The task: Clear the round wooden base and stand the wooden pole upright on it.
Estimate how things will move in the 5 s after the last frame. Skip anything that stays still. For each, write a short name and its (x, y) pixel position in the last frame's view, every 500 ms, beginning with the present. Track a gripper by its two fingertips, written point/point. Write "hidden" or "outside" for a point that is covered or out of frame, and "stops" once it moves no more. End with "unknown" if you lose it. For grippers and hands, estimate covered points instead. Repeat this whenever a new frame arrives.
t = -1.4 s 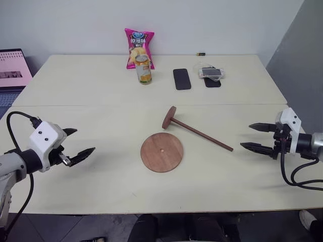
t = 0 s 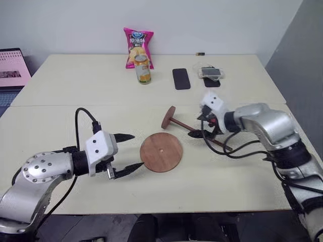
wooden pole with round disc top: (191, 128) (191, 128) (190, 127) (180, 105) (157, 77) (151, 98) (151, 103) (150, 106) (148, 110) (150, 111) (151, 113)
left gripper: (135, 137)/(144, 162) (143, 138)/(152, 164) (143, 139)/(152, 164) (131, 140)/(142, 164) (119, 144)/(131, 167) (122, 146)/(133, 170) (124, 150)/(134, 174) (123, 150)/(133, 174) (121, 150)/(132, 174) stops
right gripper: (197, 118)/(188, 134) (188, 119)/(181, 132) (186, 124)/(182, 130) (176, 108)/(174, 113) (152, 90)/(149, 95) (145, 107)/(142, 112) (146, 111)/(142, 115) (146, 114)/(141, 117) (144, 117)/(140, 121) (146, 119)/(141, 123) (147, 121)/(143, 124)

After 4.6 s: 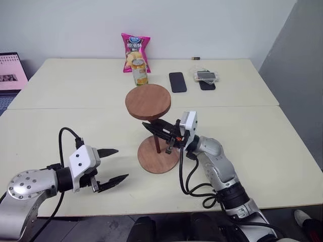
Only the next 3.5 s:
wooden pole with round disc top: (150, 111) (151, 113) (150, 115) (151, 117) stops
left gripper: (119, 151)/(129, 174) (121, 149)/(131, 172) (124, 146)/(134, 170) (125, 147)/(134, 171) (125, 144)/(135, 168) (125, 142)/(135, 165) (119, 142)/(131, 165) (112, 143)/(125, 164)
right gripper: (146, 119)/(142, 123) (147, 121)/(143, 125) (146, 122)/(143, 126) (148, 124)/(143, 128) (157, 147)/(151, 162) (159, 144)/(151, 164) (177, 142)/(173, 165) (196, 138)/(193, 162)

